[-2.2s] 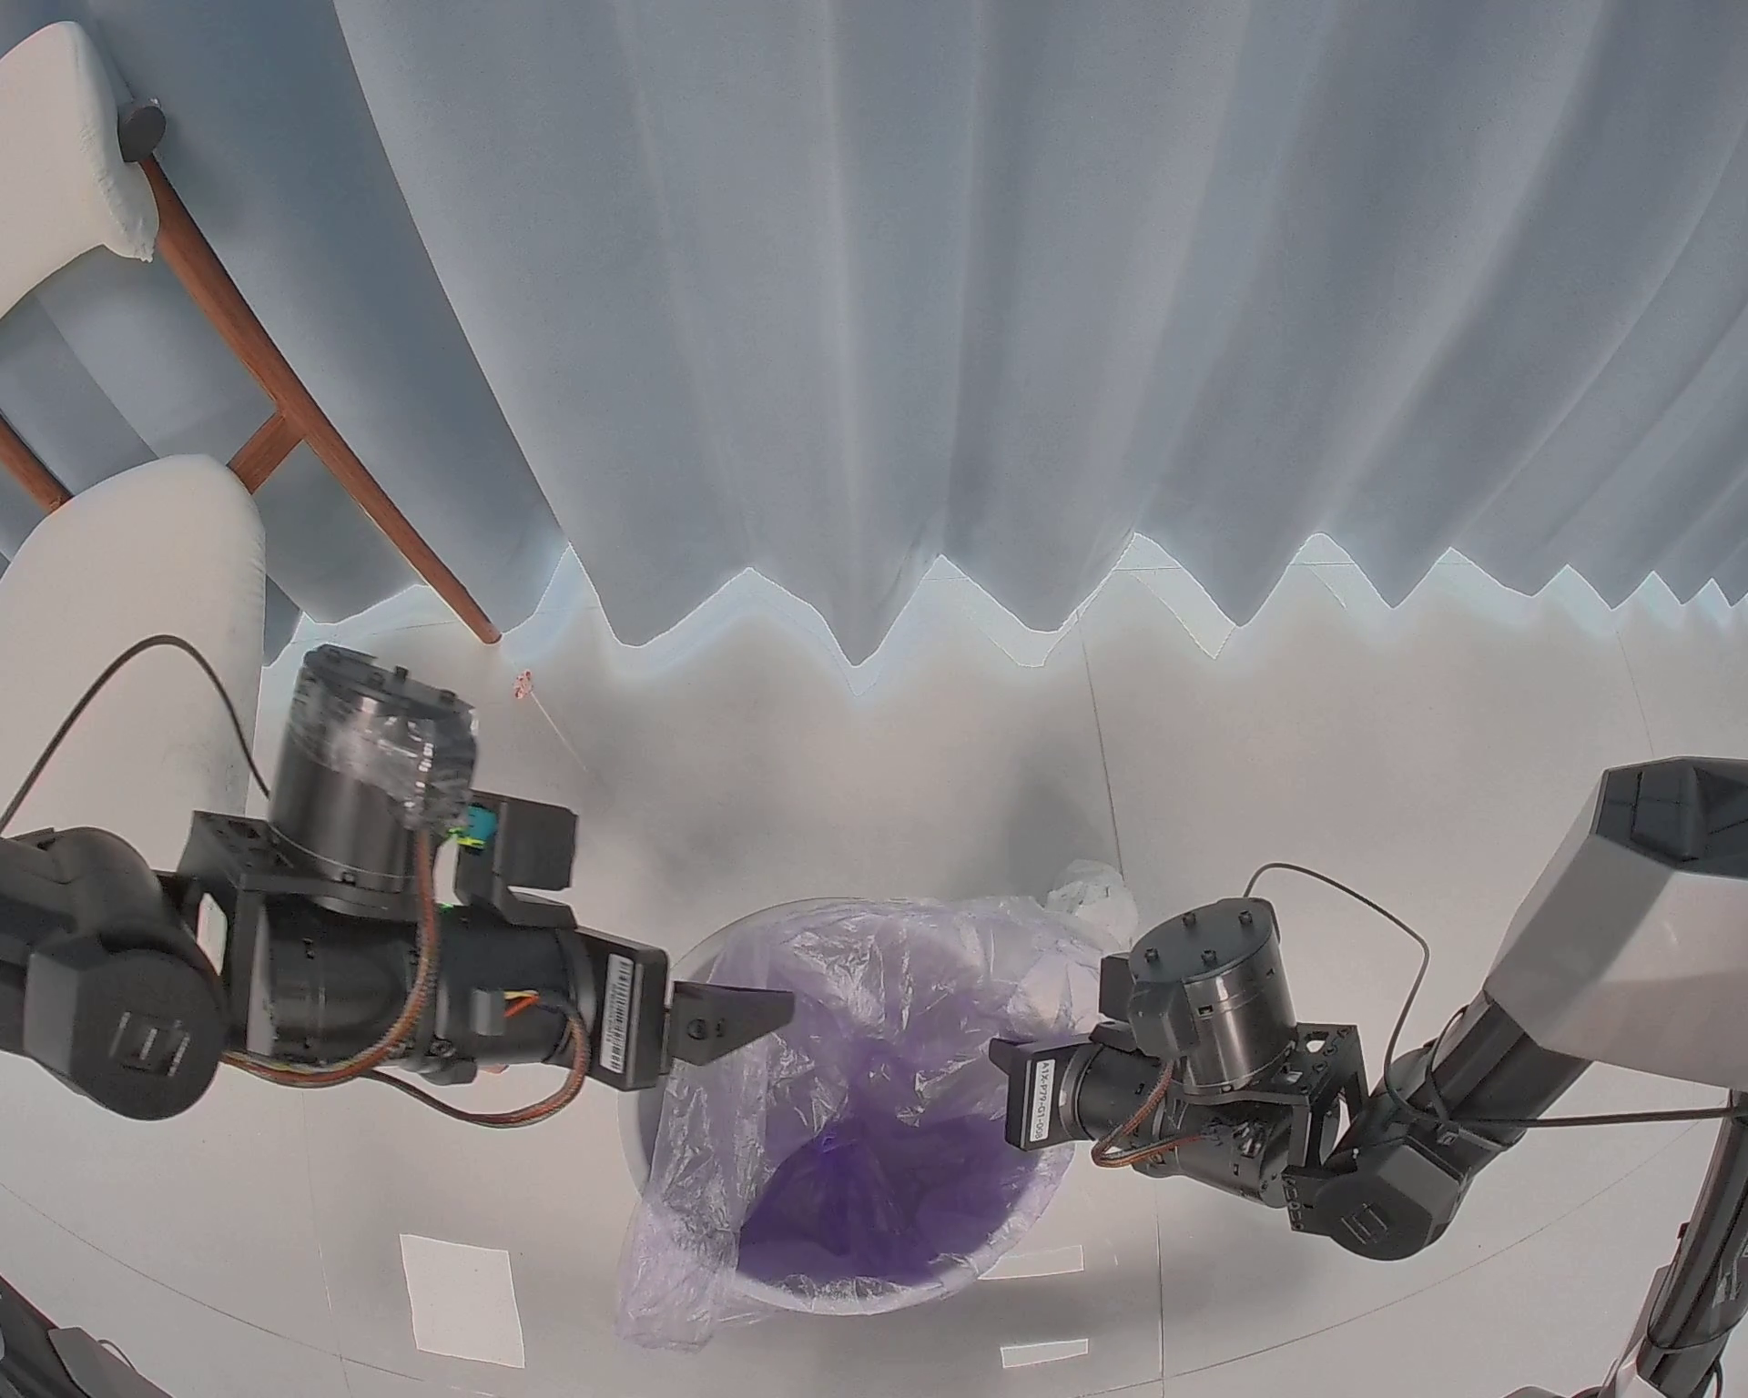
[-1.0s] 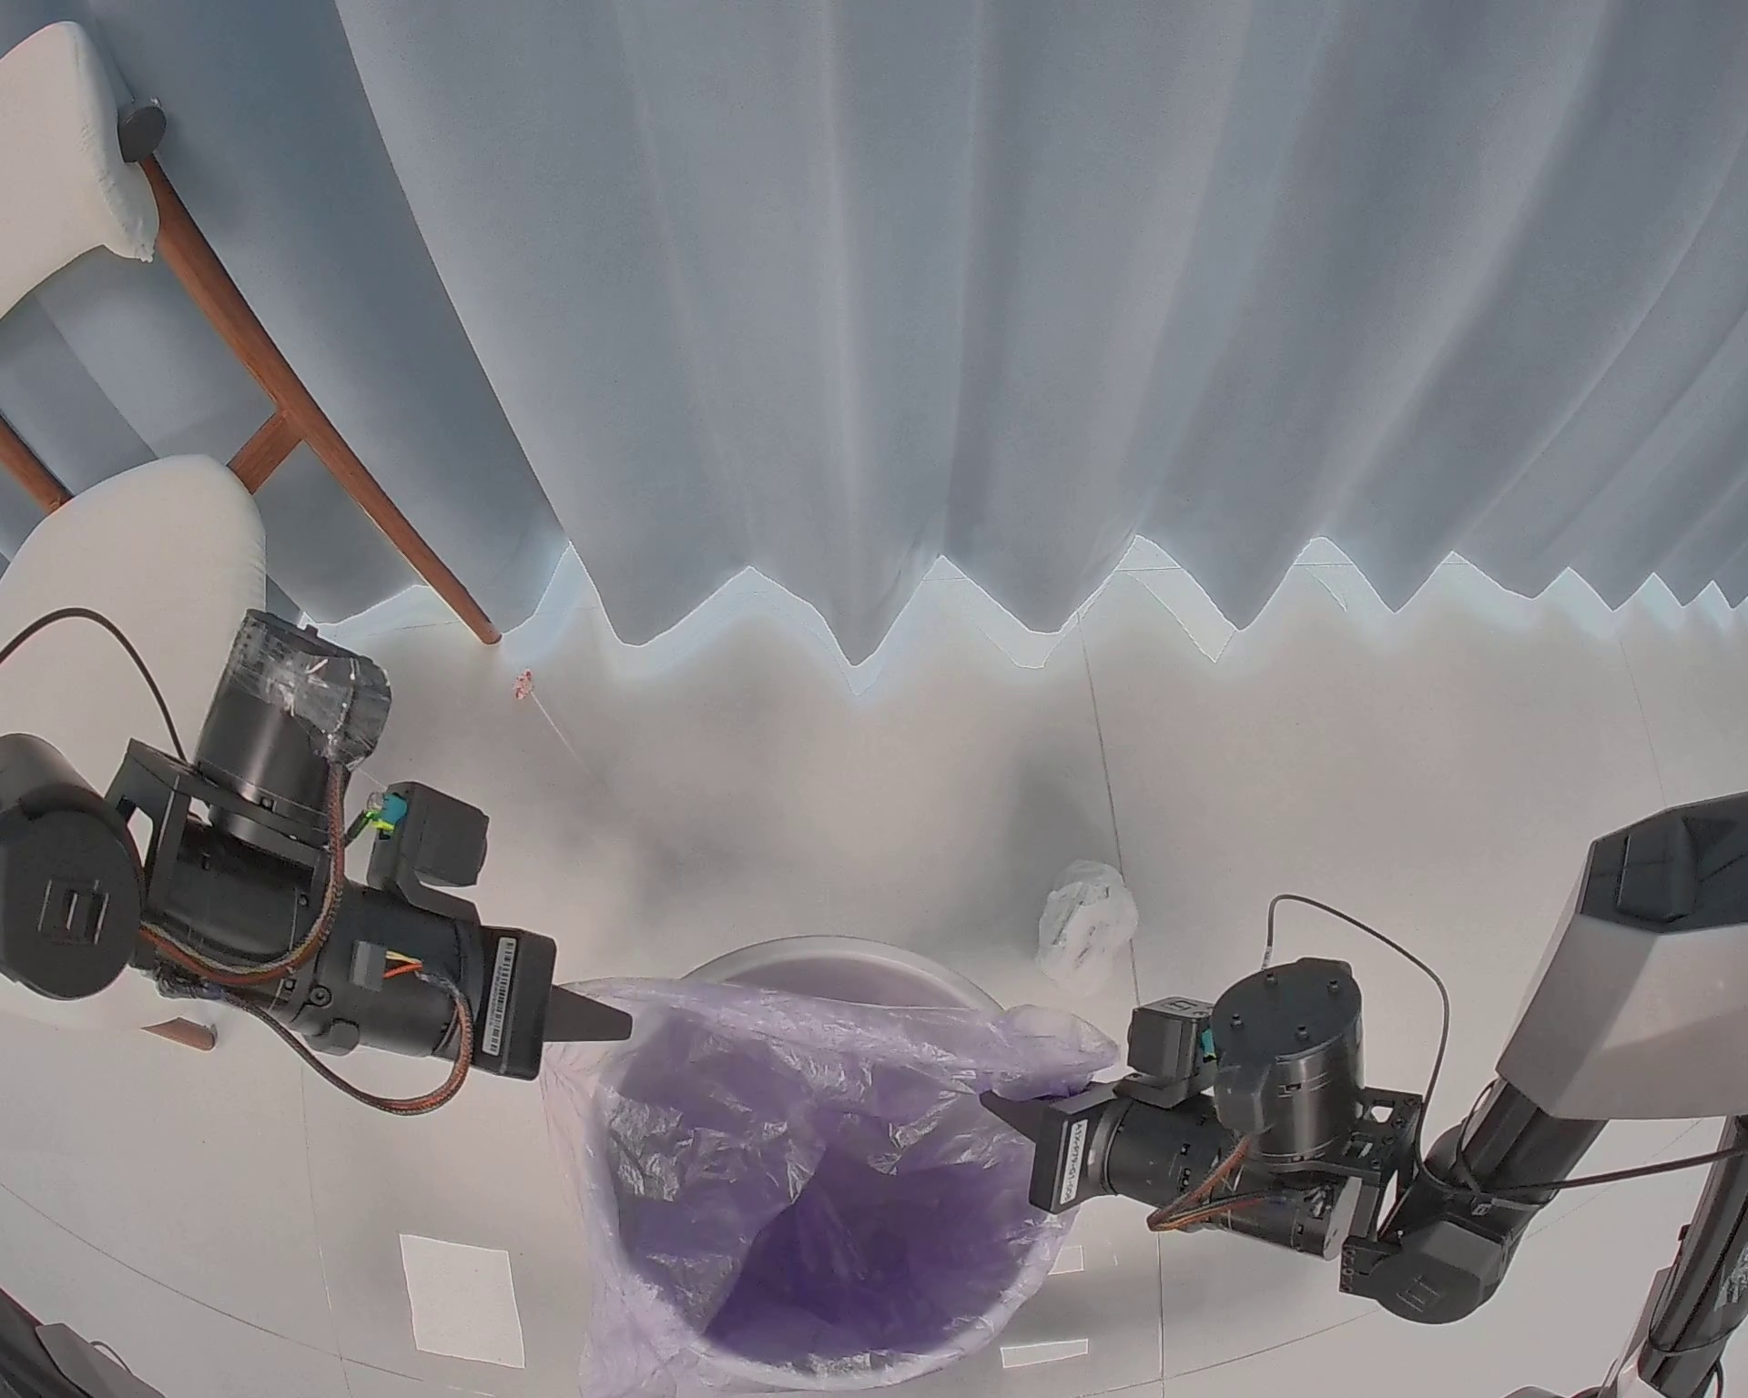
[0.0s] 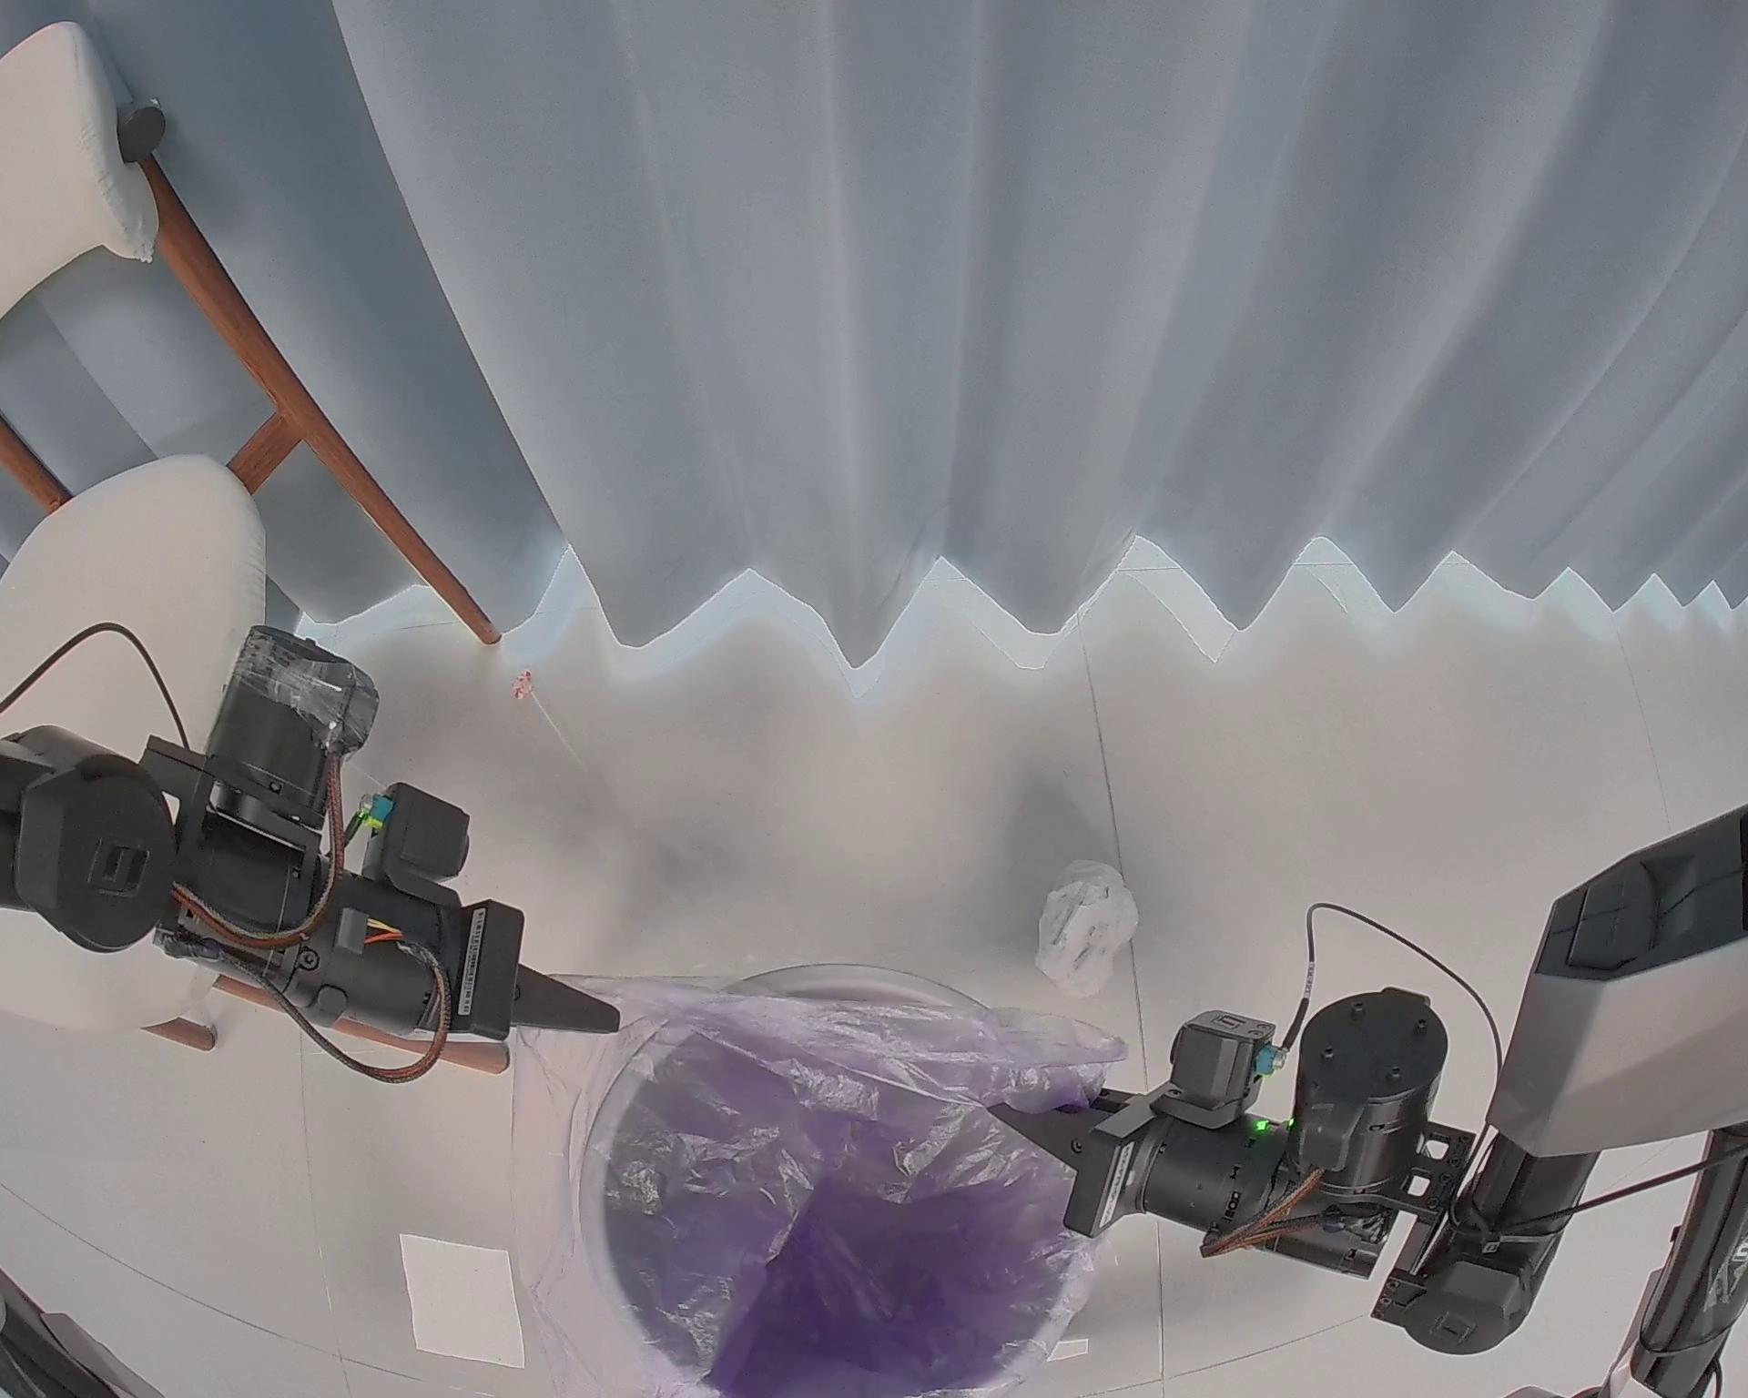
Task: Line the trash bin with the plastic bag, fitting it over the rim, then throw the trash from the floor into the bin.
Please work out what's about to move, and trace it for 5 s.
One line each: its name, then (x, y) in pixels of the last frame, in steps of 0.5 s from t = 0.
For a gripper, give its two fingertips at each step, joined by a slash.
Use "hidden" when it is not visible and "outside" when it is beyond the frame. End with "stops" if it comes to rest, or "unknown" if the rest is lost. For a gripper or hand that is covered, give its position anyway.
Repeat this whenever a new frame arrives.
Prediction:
purple plastic bag: (814, 1207) (819, 1217) (824, 1227) (818, 1240) (821, 1253) (800, 1304) (758, 1325) (746, 1316) (751, 1316) (743, 1327) (768, 1322)
round white trash bin: (836, 1204) (841, 1229) (846, 1254) (827, 1278) (829, 1303) (815, 1345) (787, 1361) (778, 1357) (773, 1352) (765, 1357) (797, 1352)
robot's left gripper: (608, 1021)/(614, 1021) (624, 1009)/(630, 1009) (626, 1042)/(631, 1042) (647, 1020)/(652, 1019) (547, 1029)/(652, 1003) (510, 960)/(608, 989) (686, 1021)/(736, 1114) (678, 999)/(692, 1103) (739, 1017)/(760, 1172) (876, 1068)/(914, 1218) (776, 921)/(827, 1053)
robot's right gripper: (996, 1099)/(1011, 1092) (990, 1148)/(1005, 1139) (981, 1141)/(995, 1131) (963, 1152)/(978, 1141) (967, 1173)/(981, 1162) (944, 1265)/(958, 1252) (923, 1326)/(936, 1312) (924, 1331)/(936, 1318) (913, 1337)/(926, 1325) (902, 1361)/(916, 1347) (934, 1315)/(949, 1303)

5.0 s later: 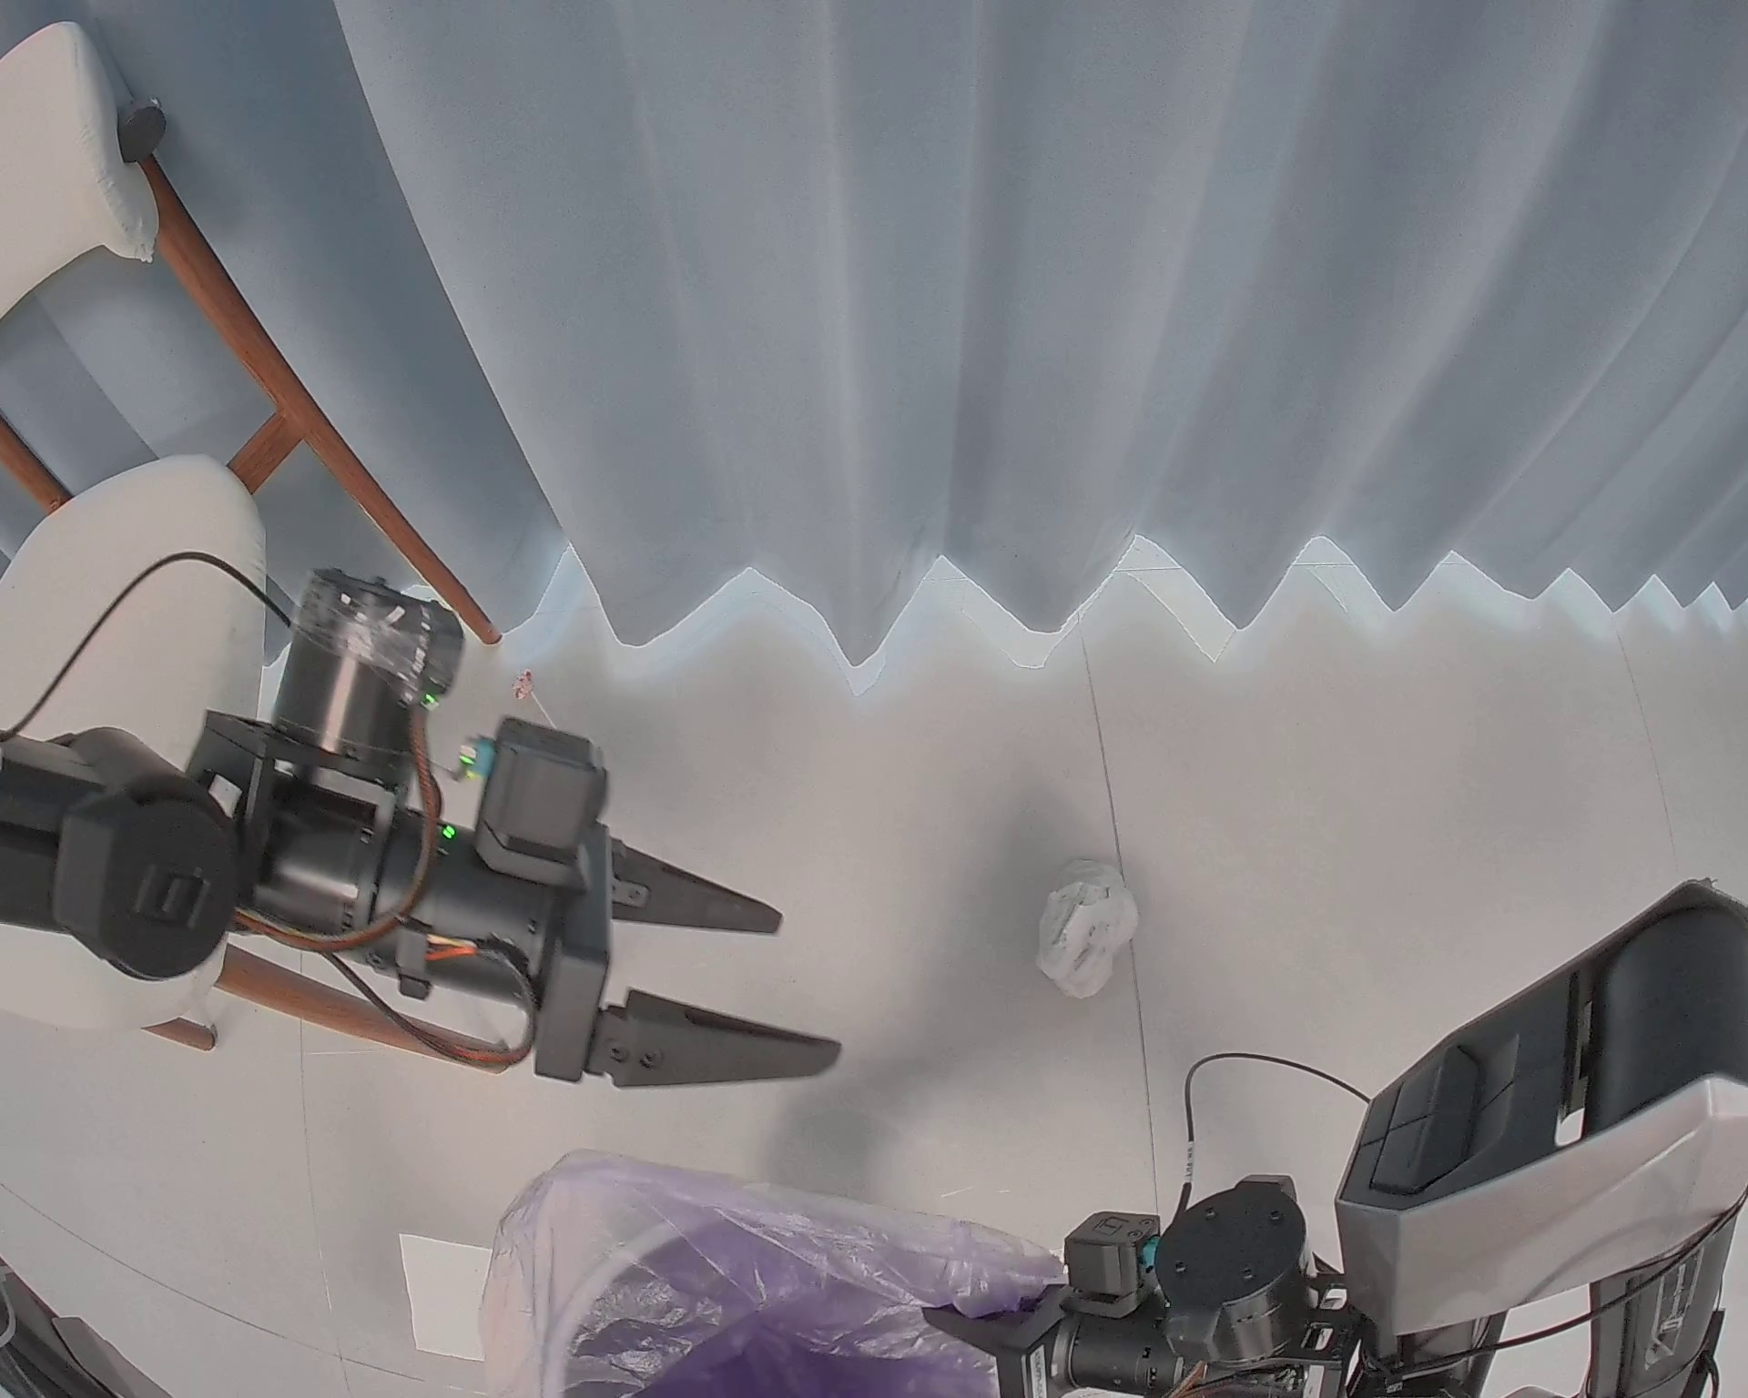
purple plastic bag: (768, 1322) (824, 1112) (845, 1033) (869, 1052) (874, 1059) (872, 1060) stops
round white trash bin: (797, 1352) (832, 1149) (843, 1074) (866, 1096) stops
robot's left gripper: (776, 921)/(827, 1053) (476, 756)/(525, 778) (394, 749)/(436, 781) (406, 769)/(448, 814) (401, 770)/(443, 816) (398, 769)/(441, 812) (398, 771)/(441, 813) (406, 785)/(455, 845) (412, 796)/(465, 855) stops
robot's right gripper: (934, 1315)/(949, 1303) (984, 1060)/(1001, 1058) (986, 972)/(1003, 972) (950, 1027)/(1068, 1018) (989, 1007)/(1120, 981) (1039, 897)/(1153, 880) (984, 851)/(1083, 818) (944, 912)/(1030, 847) (993, 839)/(997, 838) (1048, 792)/(1059, 793) (975, 854)/(1053, 823)

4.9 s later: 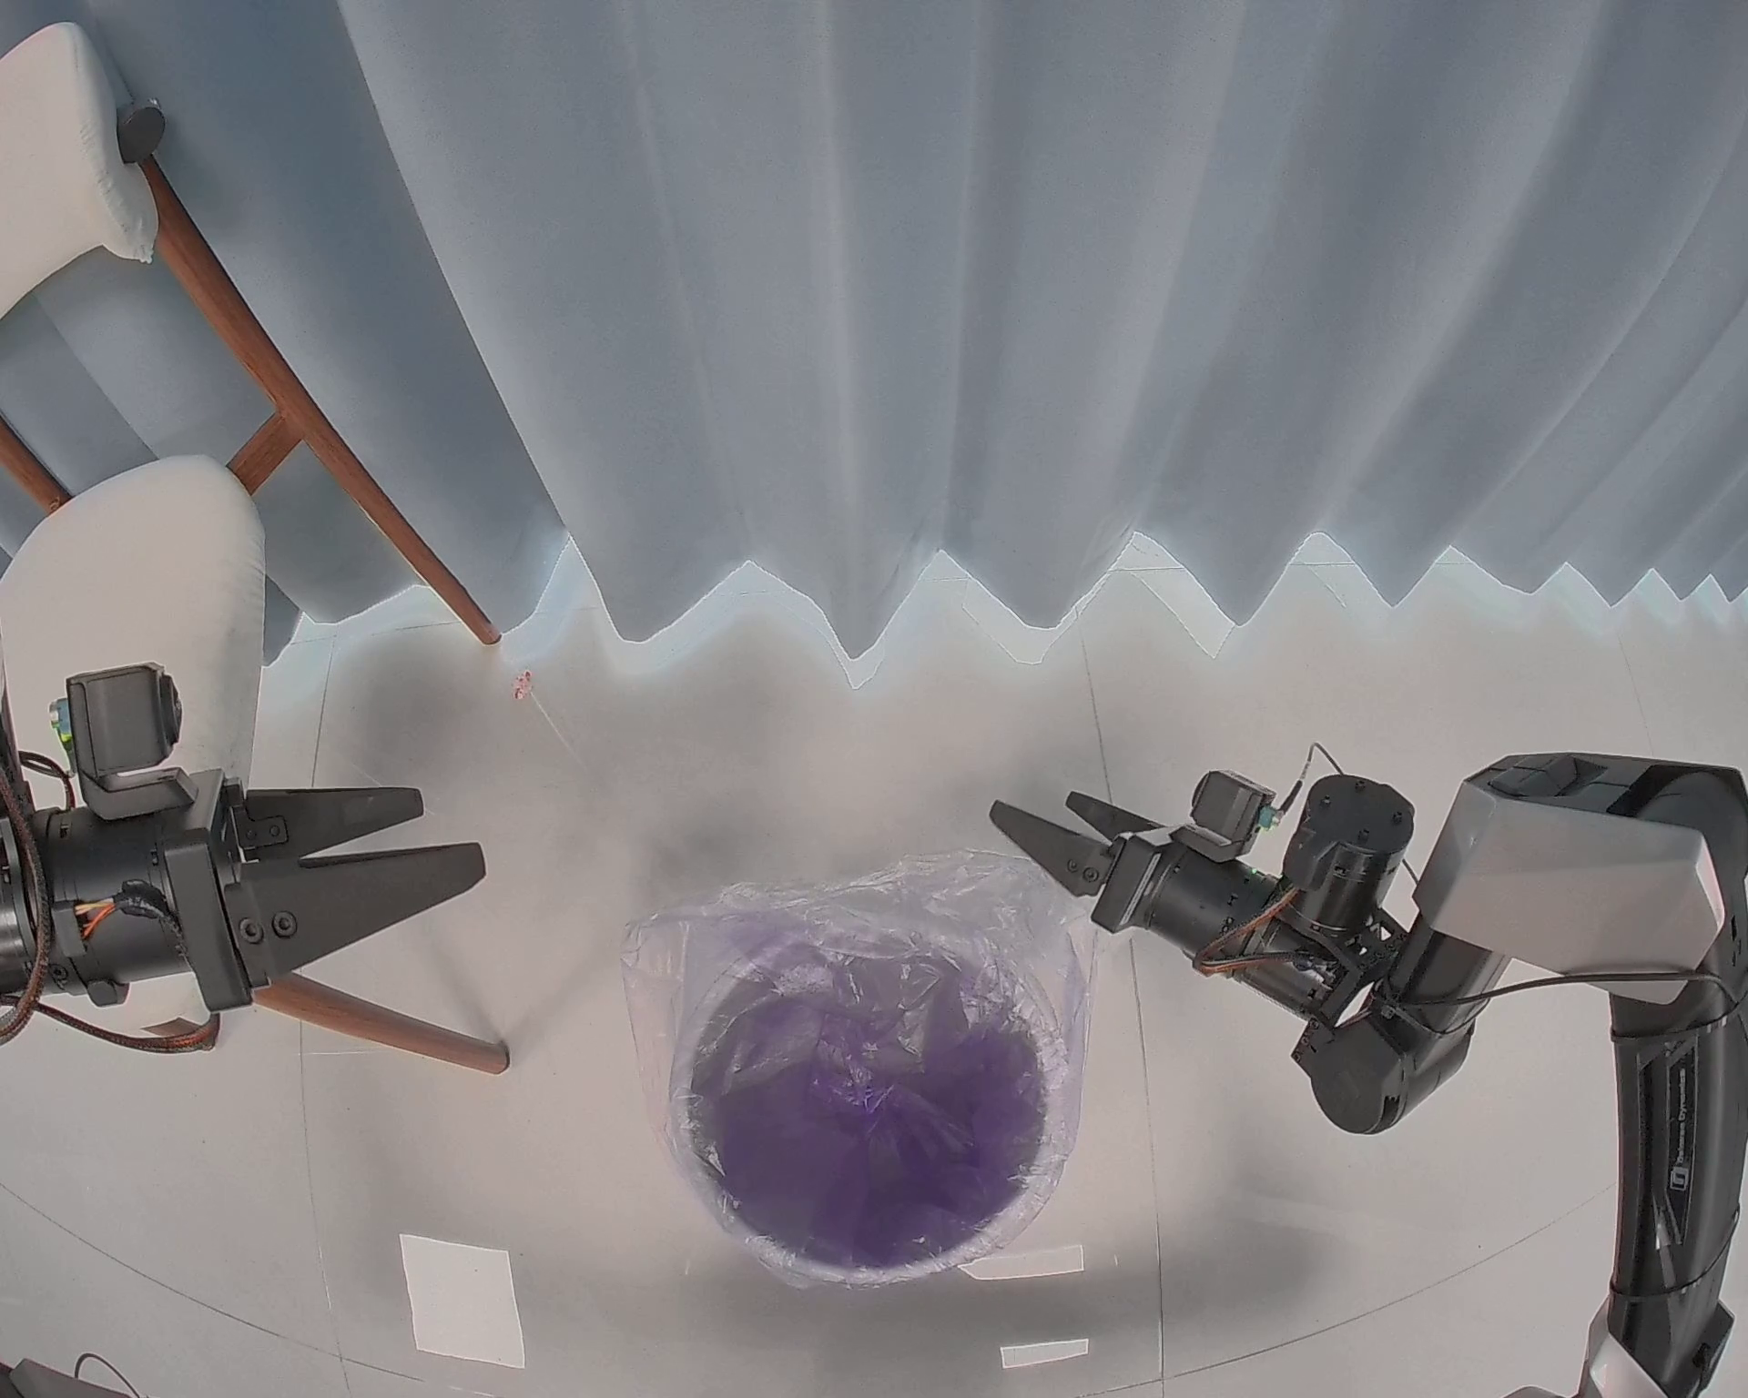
purple plastic bag: (866, 1065) (860, 1092) (872, 1074) (881, 1062) (877, 1076) (879, 1068) (878, 994) (877, 921) (877, 873) (877, 868) (879, 857)
round white trash bin: (866, 1100) (866, 1100) (866, 1100) (866, 1100) (866, 1100) (866, 1100) (865, 1021) (864, 941) (863, 891) (863, 887) (866, 874)
crumpled white tissue: (1087, 928) (1087, 928) (1087, 928) (1087, 928) (1087, 928) (1087, 928) (1083, 871) (1079, 813) (1076, 776) stops
robot's left gripper: (415, 799)/(468, 861) (412, 797)/(464, 860) (413, 798)/(466, 863) (418, 804)/(471, 869) (423, 805)/(476, 871) (437, 820)/(490, 888) (512, 874)/(558, 862) (565, 950)/(624, 932) (616, 1103)/(694, 1104) (695, 1109)/(794, 1109) (716, 1085)/(816, 1069)
robot's right gripper: (999, 819)/(1073, 811) (904, 945)/(946, 913) (1001, 831)/(1005, 830) (1013, 849)/(1016, 848) (1018, 874)/(1029, 875) (1055, 784)/(1122, 823) (1181, 628)/(1236, 694) (1190, 627)/(1246, 687) (1183, 642)/(1240, 699) stops

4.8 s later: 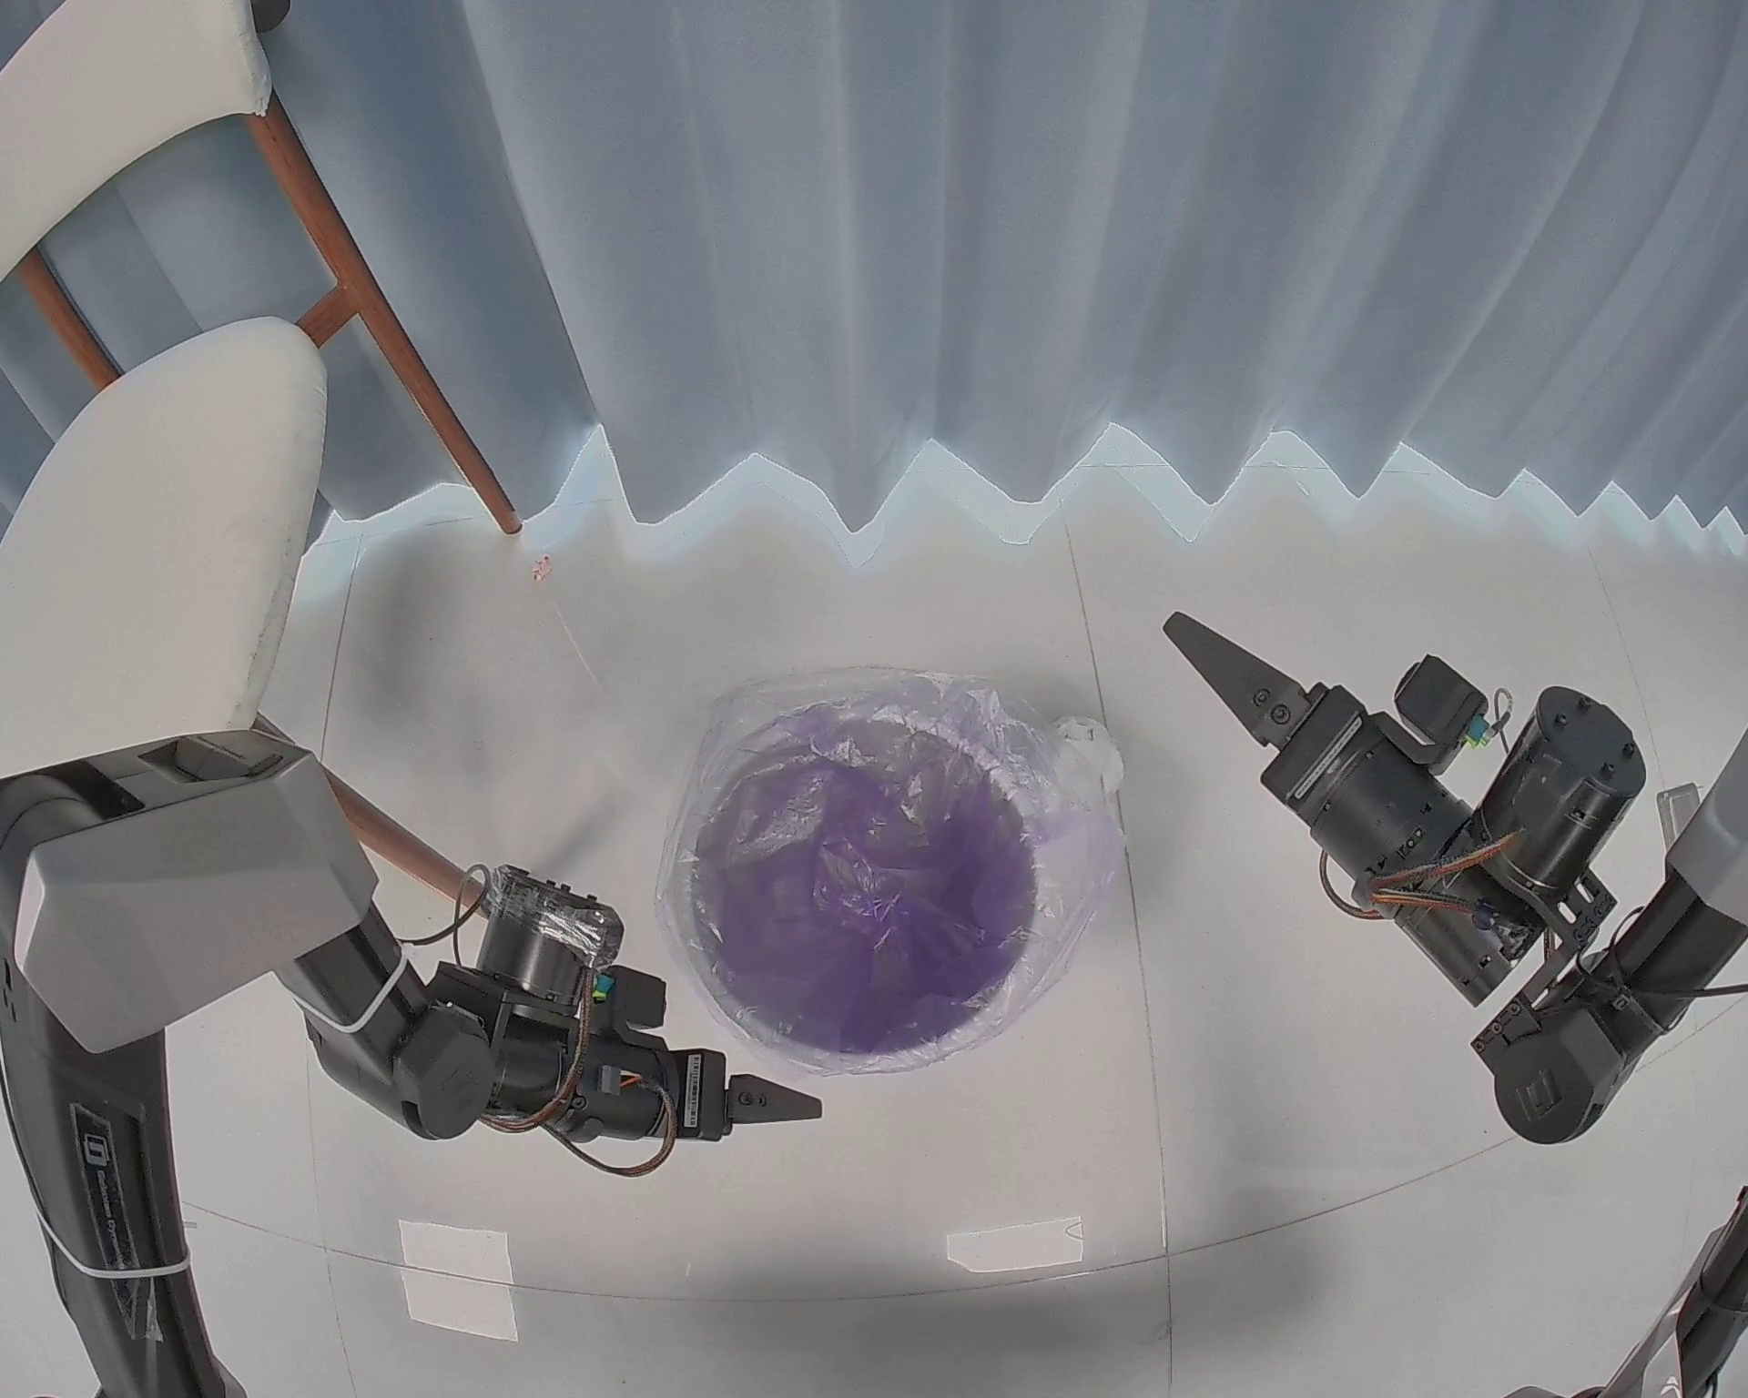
purple plastic bag: (877, 868) (882, 841) (879, 844) (882, 841) (885, 833) (873, 835) (805, 842) (725, 887) (714, 987) (729, 1029) (732, 1038)
round white trash bin: (863, 887) (871, 855) (869, 857) (872, 853) (877, 846) (863, 849) (788, 855) (702, 906) (689, 1022) (705, 1068) (707, 1076)
crumpled white tissue: (1076, 773) (1076, 773) (1076, 773) (1076, 773) (1076, 773) (1067, 774) (1016, 778) (955, 814) (946, 898) (959, 939) (953, 953)
robot's left gripper: (713, 1112)/(814, 1109) (697, 1064)/(792, 1036) (656, 1058)/(750, 1027) (647, 1031)/(749, 1029) (592, 833)/(704, 842) (445, 478)/(521, 406) (264, 360)/(273, 249) (128, 380)/(130, 282) (113, 383)/(108, 286) (144, 419)/(89, 297) (142, 420)/(85, 299)
robot's right gripper: (1177, 634)/(1237, 692) (1176, 619)/(1235, 679) (1172, 618)/(1232, 679) (1177, 636)/(1237, 695) (1184, 596)/(1216, 681) (1146, 688)/(1193, 740) (1082, 776)/(1161, 804) (1062, 818)/(1154, 832) (962, 892)/(1055, 892) (924, 910)/(1016, 908) (967, 914)/(972, 914)

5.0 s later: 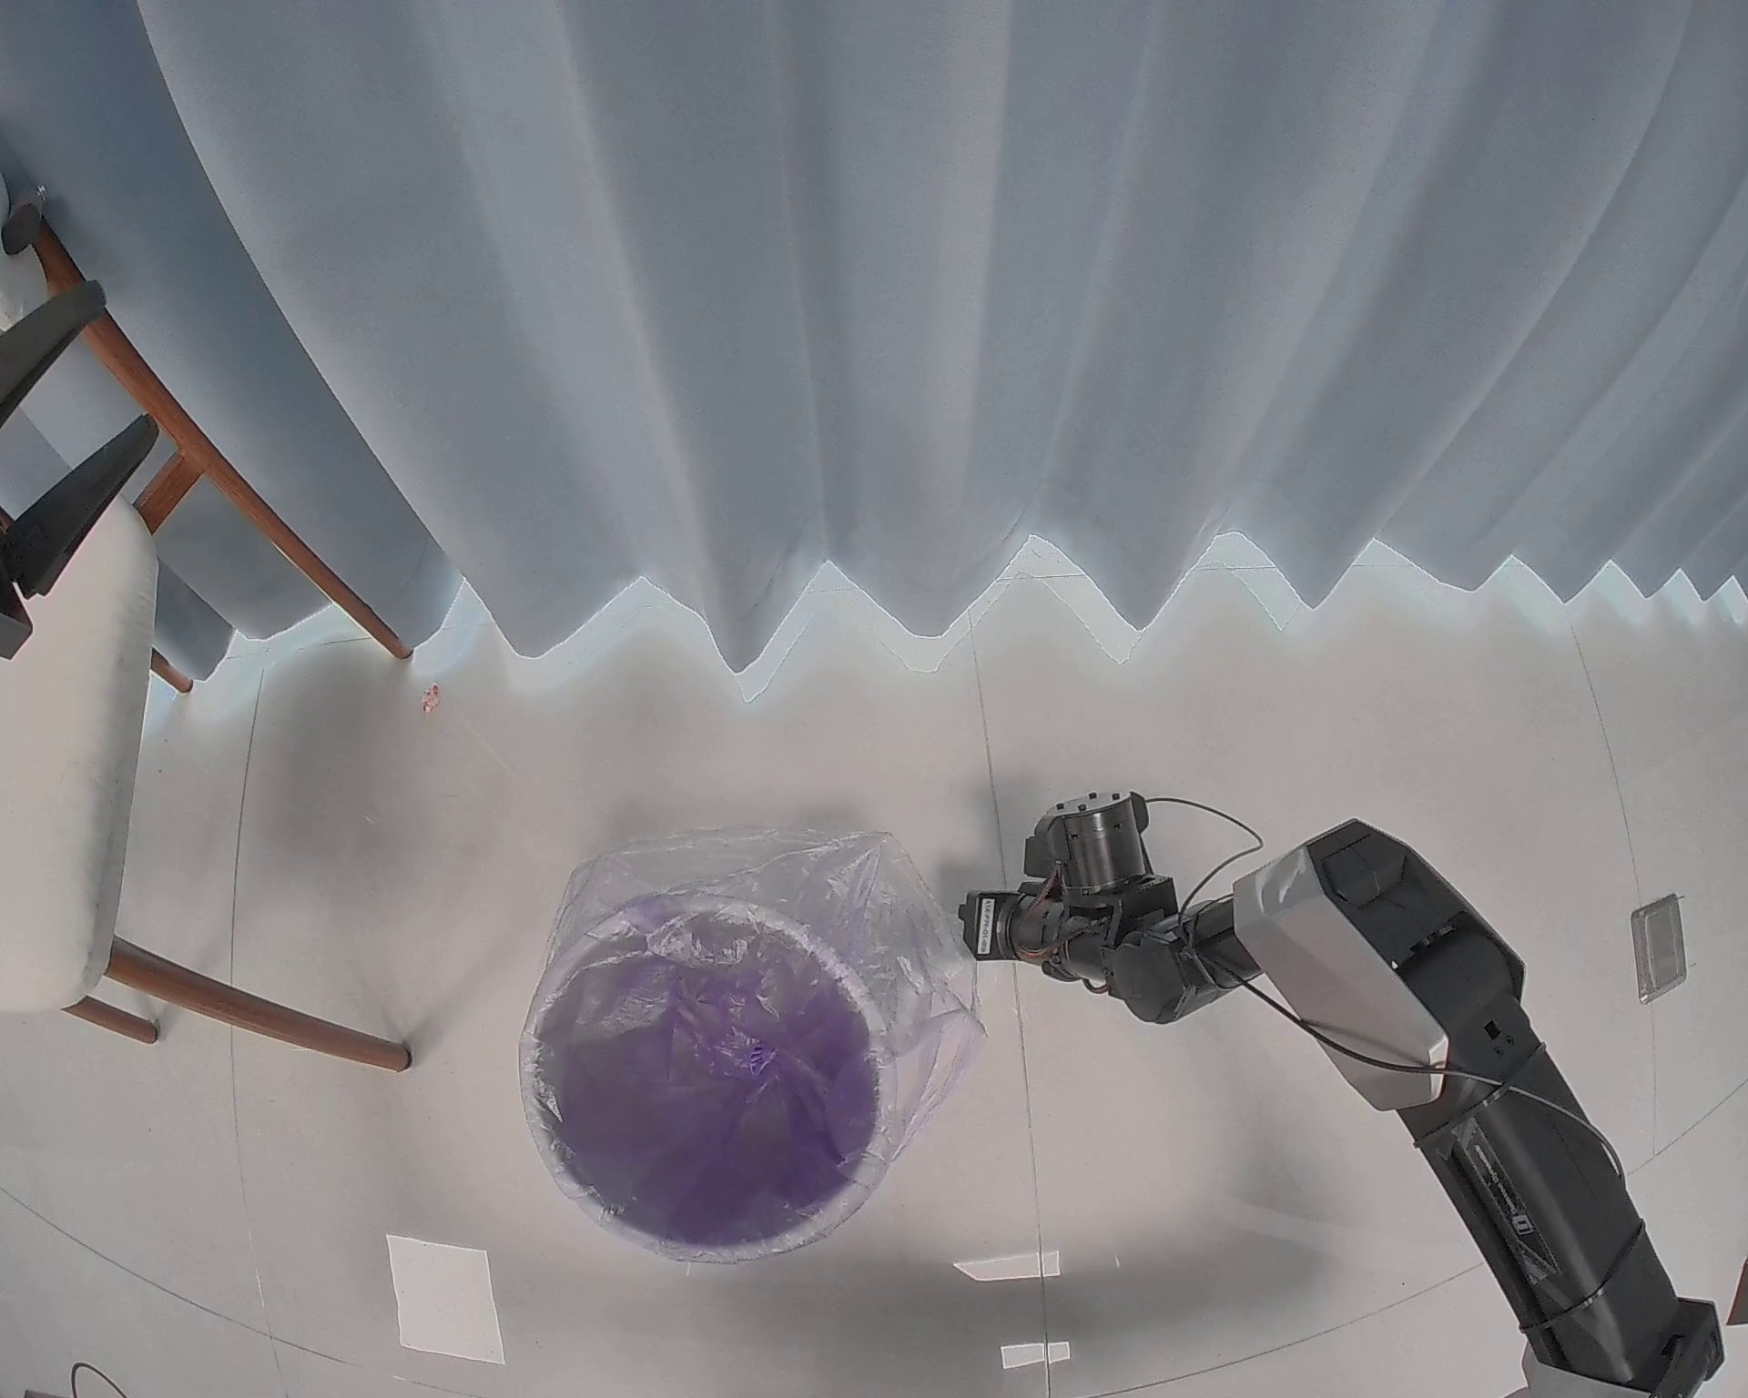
crumpled white tissue: (953, 953) (950, 969) (949, 970) (946, 971) (952, 975) (981, 960) (1038, 902) (1054, 808) (885, 830) (699, 1016) (765, 1098)
robot's left gripper: (142, 420)/(85, 299) (143, 423)/(86, 303) (144, 429)/(85, 309) (145, 431)/(86, 312) (144, 431)/(86, 310) (145, 432)/(89, 312) (146, 434)/(90, 314) (150, 438)/(89, 318) (160, 438)/(91, 317) (176, 446)/(98, 325) (180, 448)/(102, 329)
robot's right gripper: (967, 914)/(972, 914) (1066, 896)/(1071, 896) (972, 936)/(1072, 928) (908, 972)/(1011, 958) (899, 967)/(1003, 954) (960, 955)/(968, 954) (1051, 861)/(1057, 863) (1084, 753)/(1090, 755) (908, 788)/(916, 786) (715, 985)/(723, 980) (655, 1078)/(761, 1013)

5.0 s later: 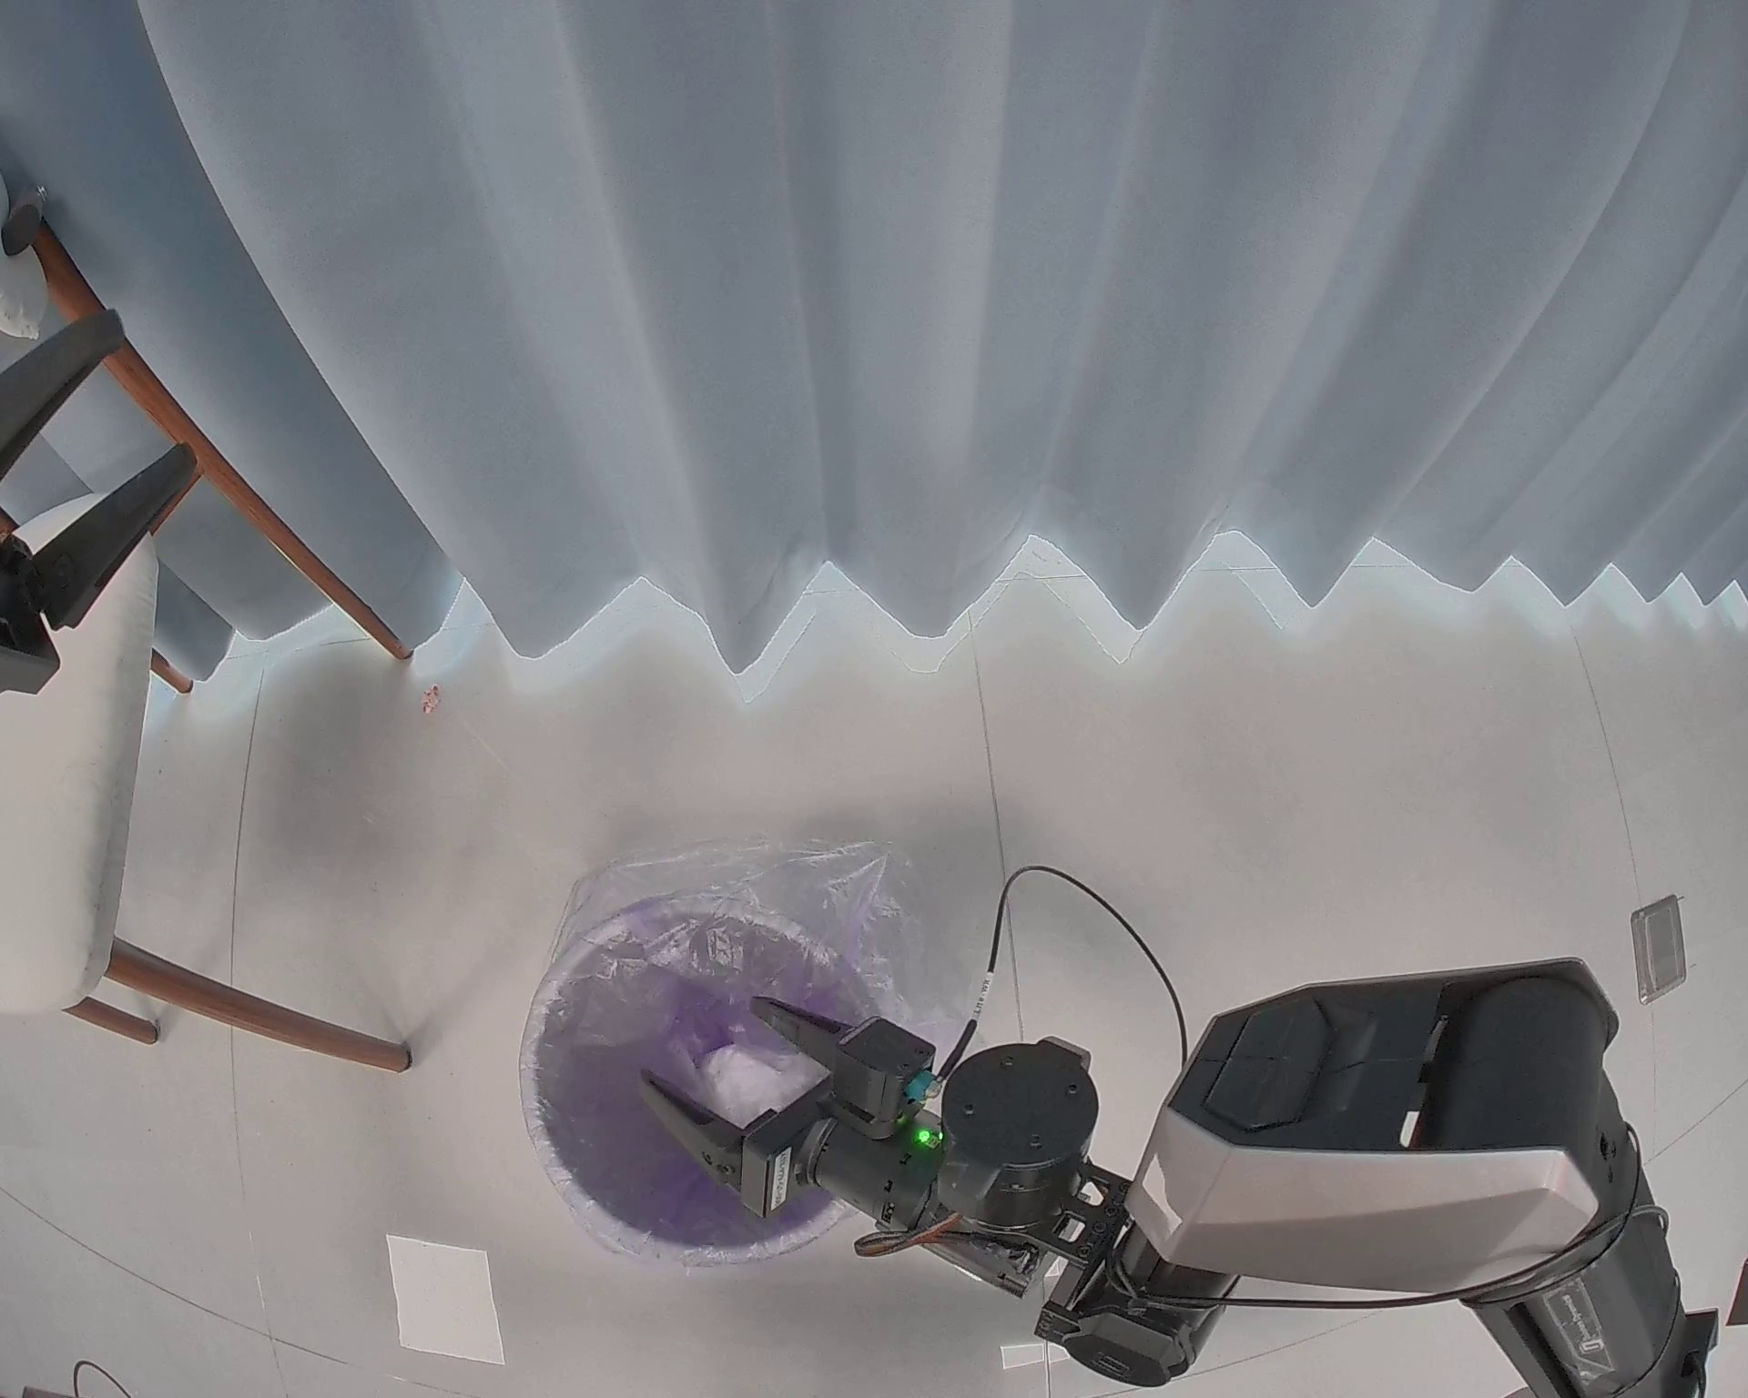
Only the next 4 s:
robot's left gripper: (180, 448)/(102, 329) (214, 458)/(118, 334) (286, 535)/(122, 432) (80, 748)/outside (41, 1316)/outside (54, 1104)/(115, 1239) (55, 1167)/(162, 1200) (86, 1190)/(189, 1216) (80, 1185)/(192, 1217)
robot's right gripper: (655, 1078)/(761, 1013) (761, 948)/(906, 883) (1252, 777)/(1364, 757) (1648, 702)/(1726, 732) (1677, 998)/outside (1634, 1141)/(1724, 1088) (1608, 1190)/(1700, 1119) (1521, 1368)/(1601, 1205) (1608, 1228)/(1693, 1126)

